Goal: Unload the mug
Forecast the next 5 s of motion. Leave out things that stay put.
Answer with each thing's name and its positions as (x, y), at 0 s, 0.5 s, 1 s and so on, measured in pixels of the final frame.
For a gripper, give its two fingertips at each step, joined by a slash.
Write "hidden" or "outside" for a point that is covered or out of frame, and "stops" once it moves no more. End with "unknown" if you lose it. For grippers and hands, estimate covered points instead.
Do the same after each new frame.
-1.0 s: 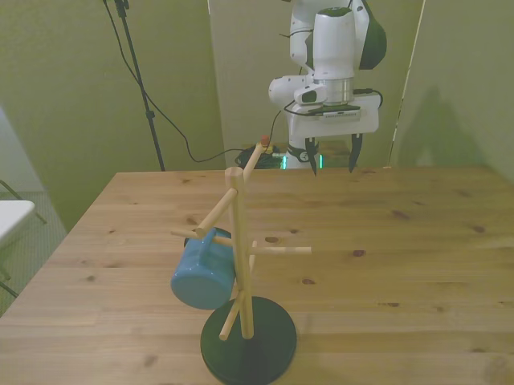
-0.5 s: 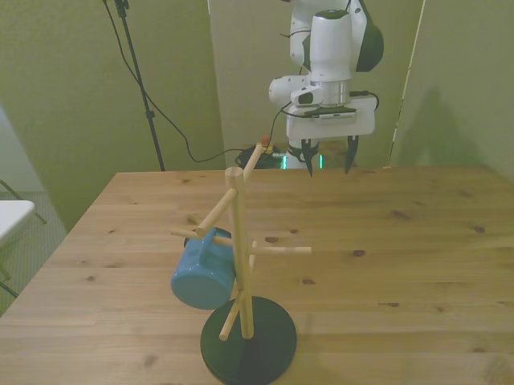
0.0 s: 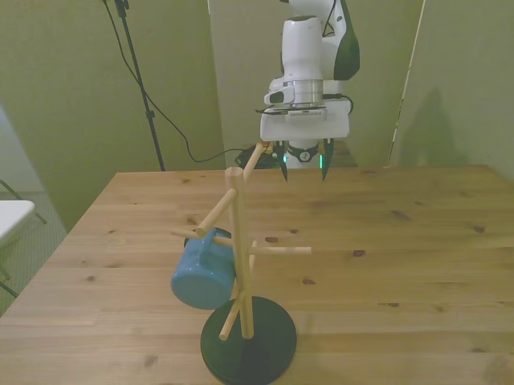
gripper: (287, 178)/(321, 177) (254, 184)/(290, 185) (226, 193)/(267, 194) (189, 209)/(231, 213) (168, 230)/(211, 237) (173, 242)/(218, 250) (170, 240)/(217, 250) (169, 250)/(219, 262) (165, 252)/(217, 265) (168, 254)/(214, 266) (180, 257)/(205, 263)

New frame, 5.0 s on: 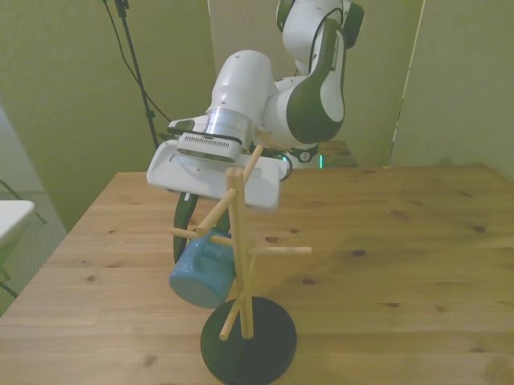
blue mug: (203, 268) (207, 265) (208, 256) (190, 244) (191, 230) (225, 207) (283, 192) (310, 186) (311, 194) (308, 209) (308, 214)
gripper: (180, 257)/(205, 263) (188, 259)/(192, 260) (186, 250)/(186, 250) (167, 238)/(167, 238) (156, 226)/(156, 226) (200, 193)/(200, 193) (267, 193)/(267, 193) (299, 175)/(299, 175) (299, 195)/(299, 195) (291, 211)/(291, 211) (290, 217)/(290, 217)

